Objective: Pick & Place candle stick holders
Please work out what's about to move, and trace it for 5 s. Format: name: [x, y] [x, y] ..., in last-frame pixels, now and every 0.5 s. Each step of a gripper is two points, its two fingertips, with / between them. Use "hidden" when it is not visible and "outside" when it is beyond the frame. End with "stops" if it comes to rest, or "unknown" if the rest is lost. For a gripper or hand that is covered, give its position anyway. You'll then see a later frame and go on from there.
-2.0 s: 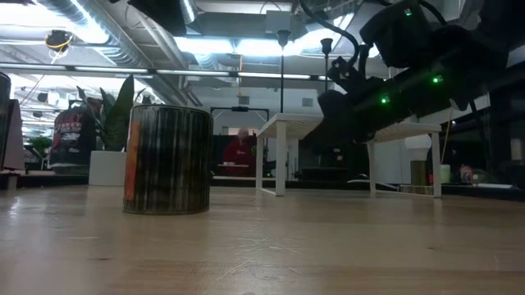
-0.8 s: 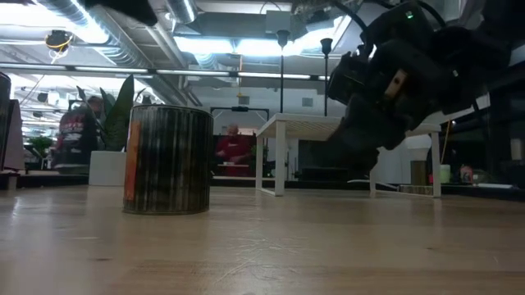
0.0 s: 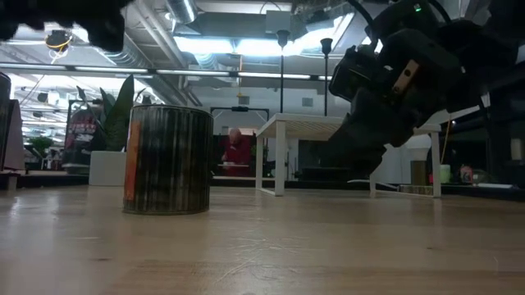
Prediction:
robot's left gripper: outside [152, 37]/[149, 33] [154, 51]/[152, 48] [148, 67]/[147, 64] [140, 75]/[138, 73] stops
robot's right gripper: [319, 158]/[319, 158] [319, 158]/[319, 159] [321, 161]/[320, 162] [323, 165]/[322, 165] [323, 165]/[322, 165] [345, 159]/[344, 160] [345, 159]/[343, 160] [344, 159]/[343, 160] [345, 160]/[344, 161] [332, 161]/[331, 162] [389, 145]/[388, 146]

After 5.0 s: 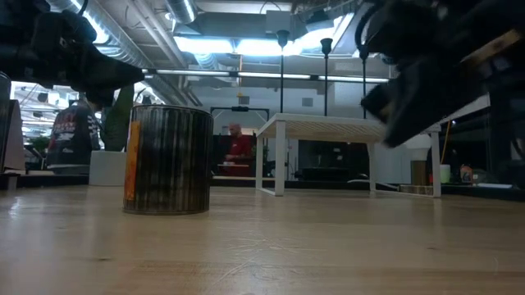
robot's right gripper: [389, 145]/[388, 146] outside outside outside outside outside outside outside outside outside outside

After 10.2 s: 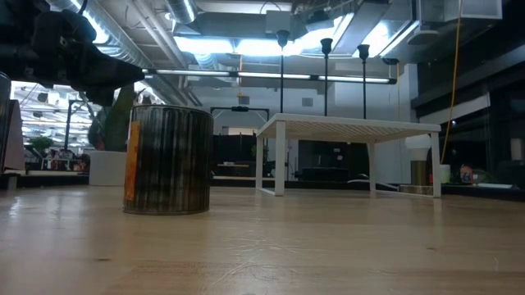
metal can with peeling orange label: hidden hidden hidden hidden hidden hidden hidden hidden [447, 171] [416, 170] [415, 170]
robot's right gripper: outside outside outside outside outside outside outside outside/[506, 192] [433, 204]/[420, 189] [399, 200]/[397, 189] [399, 200]/[390, 189]

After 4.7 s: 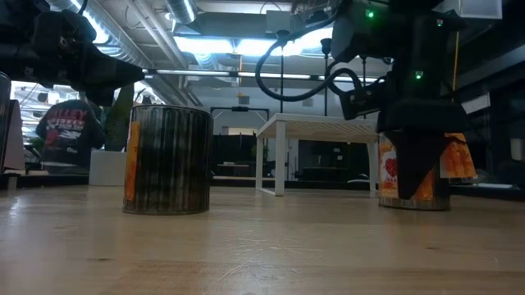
metal can with peeling orange label: [415, 170] [414, 170] [413, 170] [411, 169] [412, 169] [424, 169] [427, 170] [427, 170] [433, 170] [438, 170] [438, 170]
robot's right gripper: [402, 200]/[394, 189] [399, 200]/[390, 189] [396, 199]/[388, 189] [366, 190]/[364, 186] [365, 189]/[362, 186] [425, 197]/[399, 197] [418, 196]/[395, 197] [404, 192]/[386, 196] [444, 195]/[416, 200] [440, 196]/[410, 199] [431, 199]/[405, 197]

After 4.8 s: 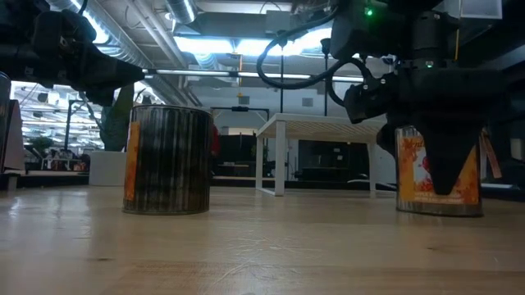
metal can with peeling orange label: [438, 170] [438, 170] [438, 170] [435, 154] [427, 110] [416, 59] [407, 28] [411, 34] [405, 67] [399, 85] [391, 91]
robot's right gripper: [441, 197]/[412, 199] [429, 199]/[405, 197] [432, 200]/[410, 197] [457, 196]/[430, 195] [437, 136]/[400, 145] [424, 76]/[389, 93] [403, 38]/[385, 58] [399, 48]/[400, 61] [382, 88]/[401, 93] [381, 103]/[396, 104] [375, 107]/[388, 108]

